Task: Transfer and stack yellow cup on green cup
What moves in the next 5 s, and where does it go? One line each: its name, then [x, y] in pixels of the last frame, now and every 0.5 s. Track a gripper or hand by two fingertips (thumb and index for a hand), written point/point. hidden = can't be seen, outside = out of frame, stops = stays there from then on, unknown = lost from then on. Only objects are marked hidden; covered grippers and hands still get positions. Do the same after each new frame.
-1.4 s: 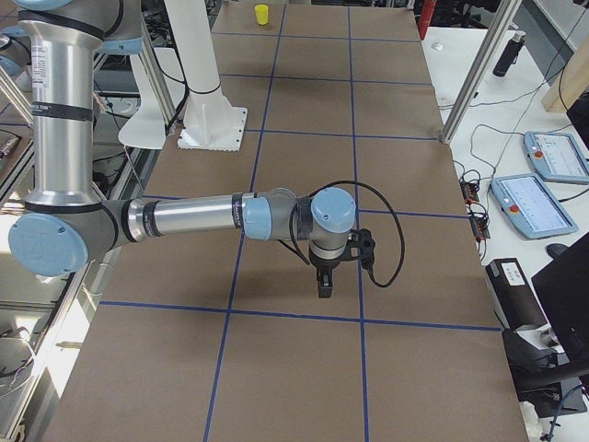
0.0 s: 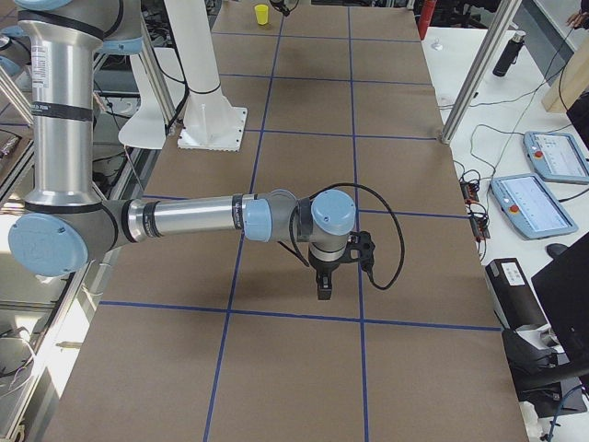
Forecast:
human hand: [572, 28]/[566, 24] [565, 28]/[559, 19] [563, 28]/[556, 21] [561, 28]/[554, 21] [560, 28]/[552, 21] [560, 28]/[552, 21] [560, 28]/[553, 21] [562, 27]/[553, 21] [566, 23]/[558, 16] [570, 18]/[562, 12] outside
robot's left gripper: [274, 2]/[285, 15] [263, 7]/[276, 17] [260, 12]/[274, 19] [259, 15]/[273, 20] [255, 16]/[269, 19] [251, 14]/[266, 16] [252, 12]/[266, 15] [253, 13]/[267, 15] [254, 11]/[267, 14] [256, 2]/[266, 5] outside

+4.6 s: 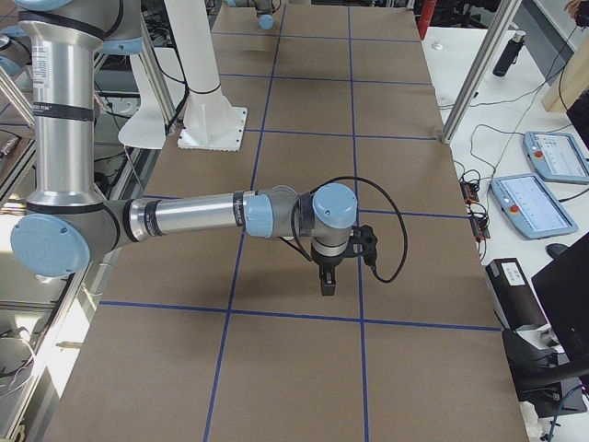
yellow cup: hidden hidden hidden hidden hidden [367, 46] [351, 69] [336, 91] [325, 95] [318, 98] hidden
robot's left gripper: outside/[266, 3] outside outside outside [357, 7]/[366, 16] [367, 44]/[372, 53] [363, 75]/[361, 81] [340, 97]/[333, 101] [327, 107]/[318, 110] [325, 104]/[313, 107] [322, 103]/[310, 105]
robot's right gripper: [323, 257]/[325, 289] [321, 259]/[324, 291] [321, 262]/[323, 294] [322, 265]/[324, 297] [325, 263]/[327, 295] [333, 252]/[336, 284] [350, 220]/[359, 249] [353, 192]/[363, 218] [357, 149]/[367, 172] [349, 129]/[360, 150] [344, 121]/[353, 142]

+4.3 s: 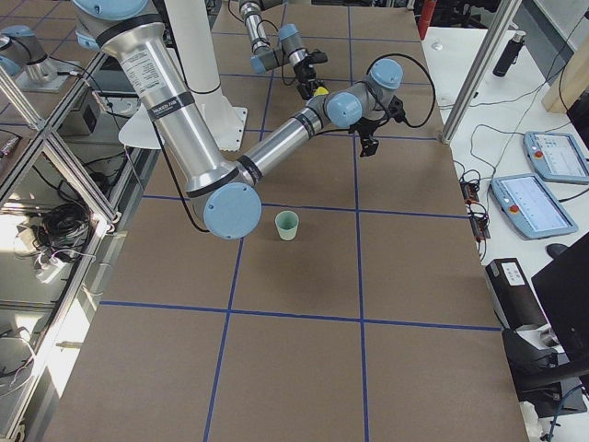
robot's right gripper: [351, 134]/[362, 155] [345, 122]/[355, 143] [341, 119]/[350, 140] [338, 112]/[347, 132] [338, 103]/[347, 124] [339, 98]/[345, 118] [339, 94]/[343, 115] [332, 94]/[336, 114] [327, 97]/[330, 115] [324, 99]/[327, 116] [320, 102]/[322, 115]

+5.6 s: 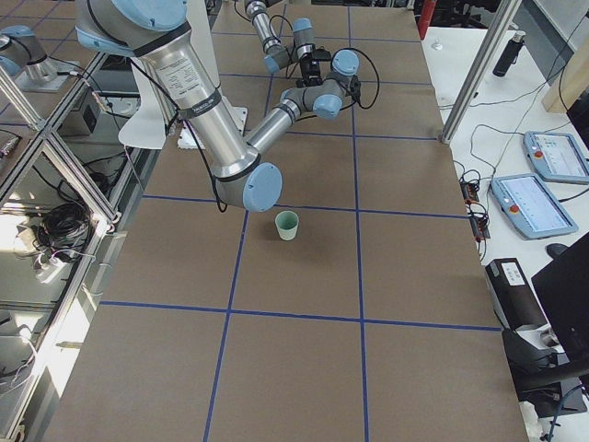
yellow cup: hidden hidden hidden hidden hidden hidden hidden [318, 110] [330, 121] [343, 131] [347, 145]
robot's left gripper: [324, 105]/[311, 106] [324, 106]/[311, 107] [324, 105]/[311, 106] [324, 105]/[311, 106] [324, 105]/[311, 106] [326, 104]/[309, 105] [325, 104]/[307, 105] [325, 104]/[307, 105] [325, 104]/[307, 105] [334, 99]/[318, 102] [348, 79]/[334, 86]
robot's right gripper: [319, 106]/[320, 111] [318, 106]/[319, 111] [318, 106]/[319, 111] [318, 107]/[319, 110] [318, 107]/[318, 110] [317, 108]/[318, 111] [318, 109]/[318, 110] [322, 112]/[322, 113] [336, 120]/[336, 121] [359, 126]/[359, 127] [351, 149]/[351, 150]

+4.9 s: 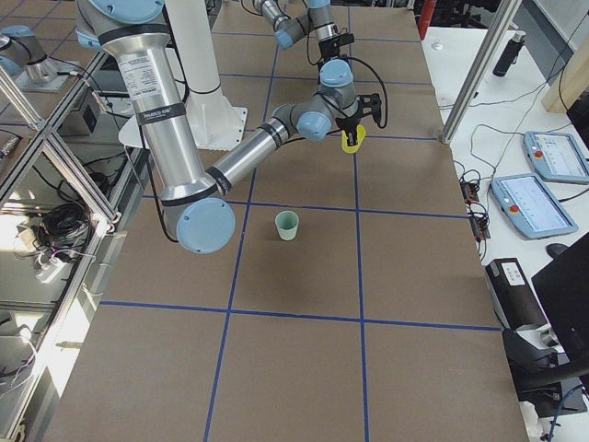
yellow cup: [352, 139] [332, 164] [316, 181] [302, 193] [298, 198] [295, 202] [294, 205] [294, 207] stops
robot's left gripper: [344, 83]/[330, 89] [352, 74]/[339, 81] stops
robot's right gripper: [355, 142]/[355, 143] [336, 162]/[336, 163] [317, 187]/[317, 188] [305, 195]/[305, 196] [301, 202]/[301, 203] [298, 206]/[299, 207] [297, 208]/[297, 209] [298, 207]/[298, 208] [297, 212]/[297, 213] stops

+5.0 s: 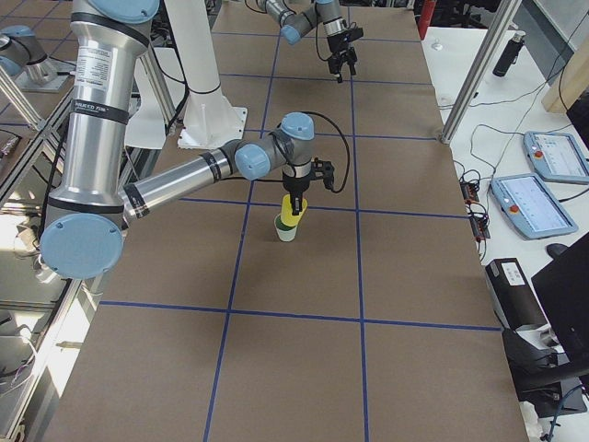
yellow cup: [293, 210] [291, 211] [289, 215] [286, 222] stops
robot's left gripper: [353, 76]/[340, 83] [353, 76]/[341, 83] [353, 76]/[340, 83] [353, 75]/[341, 83] [358, 66]/[347, 74] [370, 30]/[360, 39] outside/[356, 4] outside outside outside outside
robot's right gripper: [295, 213]/[296, 214] [295, 213]/[295, 214] [293, 214]/[293, 215] [292, 209]/[293, 221] [293, 204]/[294, 226] [297, 216]/[301, 239] [301, 250]/[308, 276] [302, 274]/[306, 305] [303, 279]/[305, 312] [310, 275]/[311, 308] [314, 274]/[315, 307]

